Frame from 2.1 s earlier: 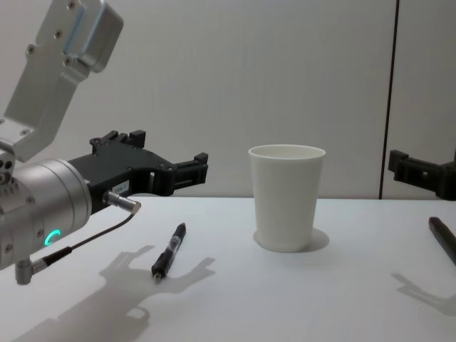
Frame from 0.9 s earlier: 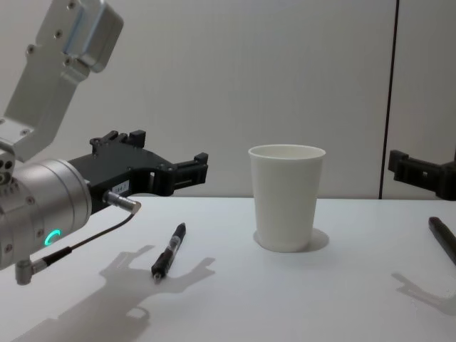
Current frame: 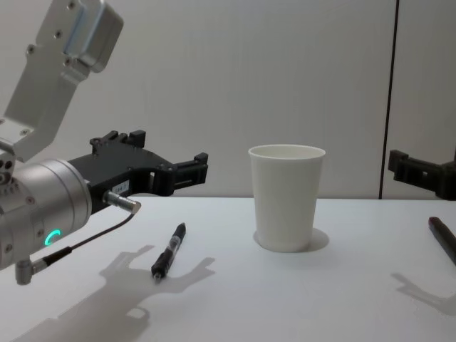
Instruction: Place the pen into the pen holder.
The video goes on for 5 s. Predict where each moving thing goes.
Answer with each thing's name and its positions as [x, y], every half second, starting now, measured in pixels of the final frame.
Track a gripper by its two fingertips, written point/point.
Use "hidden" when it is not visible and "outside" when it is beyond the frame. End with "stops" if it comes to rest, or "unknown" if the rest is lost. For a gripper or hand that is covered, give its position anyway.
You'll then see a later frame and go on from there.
black marker with red ends: [451, 247] [451, 247] [451, 247] [451, 247] [451, 247] [451, 247] [451, 247] [450, 246] [449, 245] [449, 245] [444, 231]
right gripper: [395, 165]/[455, 160] [404, 167]/[455, 163] [416, 162]/[455, 159] [415, 171]/[455, 169] [407, 199]/[455, 197] [401, 218]/[455, 218] [400, 227]/[455, 227] [409, 229]/[449, 229] [423, 229]/[436, 229] [423, 229]/[436, 229] [417, 212]/[430, 211]

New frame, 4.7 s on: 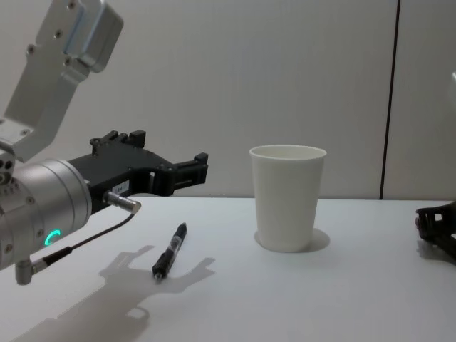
black marker with red ends: [449, 245] [441, 221] [426, 179] [411, 137] [386, 106] [344, 90] [302, 75] [285, 79] [284, 97] [283, 114] [281, 128]
right gripper: [423, 229]/[436, 229] [413, 201]/[425, 199] [399, 159]/[412, 157] [385, 117]/[399, 115] [360, 86]/[375, 84] [318, 73]/[333, 70] [277, 60]/[292, 57] [260, 67]/[275, 63] [258, 86]/[274, 82] [257, 103]/[273, 100] [256, 117]/[271, 113]

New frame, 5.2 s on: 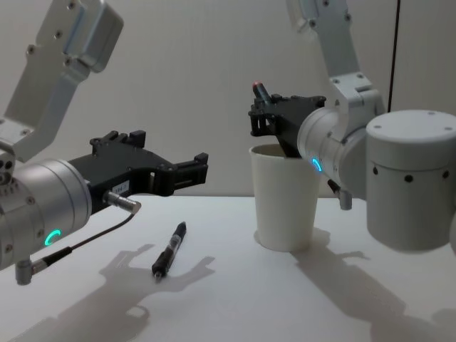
black marker with red ends: [280, 133] [273, 165] stops
right gripper: [255, 122]/[271, 118] [247, 117]/[286, 109] [275, 95]/[325, 87] [303, 74]/[363, 64] [325, 83]/[388, 73] [346, 99]/[410, 90] [366, 115]/[432, 106] [383, 142]/[450, 134] [393, 162]/[455, 156] [395, 165]/[455, 160] [395, 165]/[455, 160]

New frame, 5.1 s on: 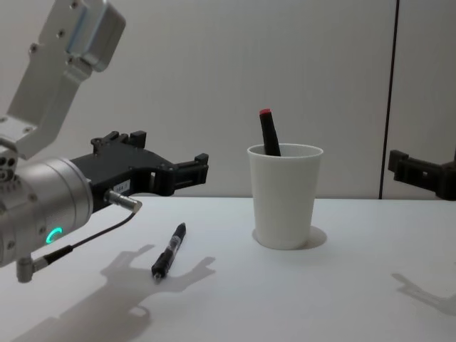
left gripper: [140, 144]/[204, 168] [156, 149]/[215, 172] [157, 163]/[214, 184] [150, 187]/[205, 205] [151, 206]/[205, 223] [148, 219]/[202, 235] [145, 232]/[199, 247] [149, 234]/[195, 246] [153, 235]/[191, 244] [156, 237]/[188, 244] [159, 237]/[185, 243]

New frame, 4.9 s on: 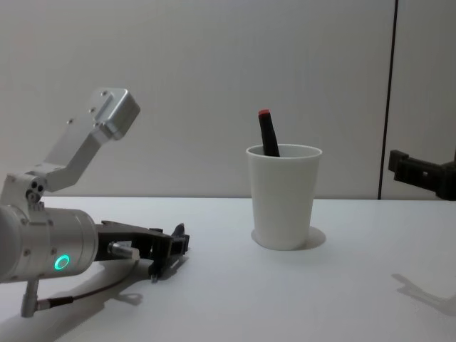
black ballpoint pen: [167, 253] [165, 252] [162, 251] [158, 249] [158, 249] [158, 249] [158, 249] [158, 249] [158, 249] [157, 249] [156, 229]
left gripper: [158, 237]/[185, 243] [160, 238]/[182, 242] [162, 239]/[179, 242] [167, 240]/[174, 242] [167, 240]/[174, 242] [167, 240]/[174, 242] [167, 240]/[174, 242] [167, 240]/[174, 242] [167, 240]/[174, 242] [166, 240]/[173, 242] [165, 219]/[172, 221]

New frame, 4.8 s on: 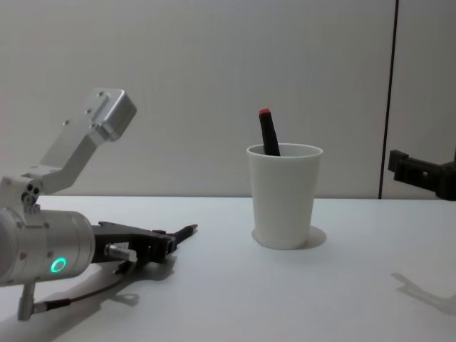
black ballpoint pen: [155, 249] [158, 197] [160, 145] [166, 101] [189, 88] [211, 75] [225, 68] stops
left gripper: [165, 240]/[172, 242] [165, 187]/[173, 190] [166, 135]/[175, 137] [171, 90]/[181, 92] [194, 76]/[203, 79] [217, 62]/[226, 65] [232, 54]/[241, 58] stops
right gripper: [395, 165]/[455, 160] [394, 164]/[455, 159] [394, 164]/[455, 159] [390, 153]/[451, 151] [372, 97]/[426, 113] [355, 42]/[402, 74] [330, 14]/[373, 58] [296, 27]/[338, 76] [258, 23]/[296, 82] [249, 14]/[282, 79] [239, 5]/[268, 75]

